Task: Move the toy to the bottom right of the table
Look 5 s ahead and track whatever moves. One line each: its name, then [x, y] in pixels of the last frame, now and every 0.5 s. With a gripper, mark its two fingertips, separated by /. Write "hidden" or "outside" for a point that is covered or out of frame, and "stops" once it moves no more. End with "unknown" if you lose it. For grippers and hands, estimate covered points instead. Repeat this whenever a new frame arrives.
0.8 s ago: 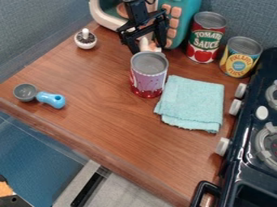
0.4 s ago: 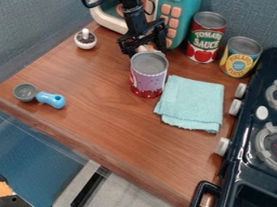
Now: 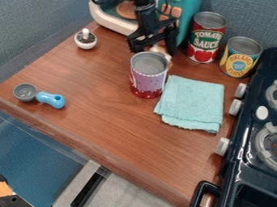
white and tan plush dog: [158, 59] [159, 63] [159, 63] [159, 63] [159, 63] [159, 63] [159, 63] [157, 63] [161, 63] [163, 63] [161, 71]
purple and red can: [148, 75] [148, 76] [148, 76] [148, 76] [148, 76] [148, 76] [148, 76] [148, 76] [148, 77] [148, 77] [146, 80]
black robot gripper: [144, 61]/[172, 55] [161, 51]/[190, 39] [174, 58]/[200, 43] [187, 65]/[210, 47] [178, 54]/[202, 38] [156, 47]/[181, 36] [145, 52]/[172, 45] [143, 56]/[170, 52] [148, 60]/[172, 57] [151, 63]/[174, 59] [149, 70]/[173, 66]

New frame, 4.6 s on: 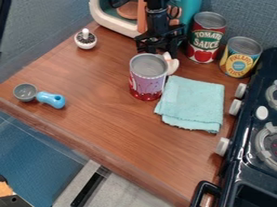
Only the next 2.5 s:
white and tan plush dog: [163, 64] [160, 73] [158, 82] [158, 103] [165, 137] [166, 138]
purple and red can: [148, 77] [145, 81] [143, 86] stops
black robot gripper: [151, 63]/[174, 59] [149, 71]/[173, 68] [146, 80]/[172, 76] [147, 100]/[174, 100] [152, 132]/[181, 136] [153, 126]/[190, 129]

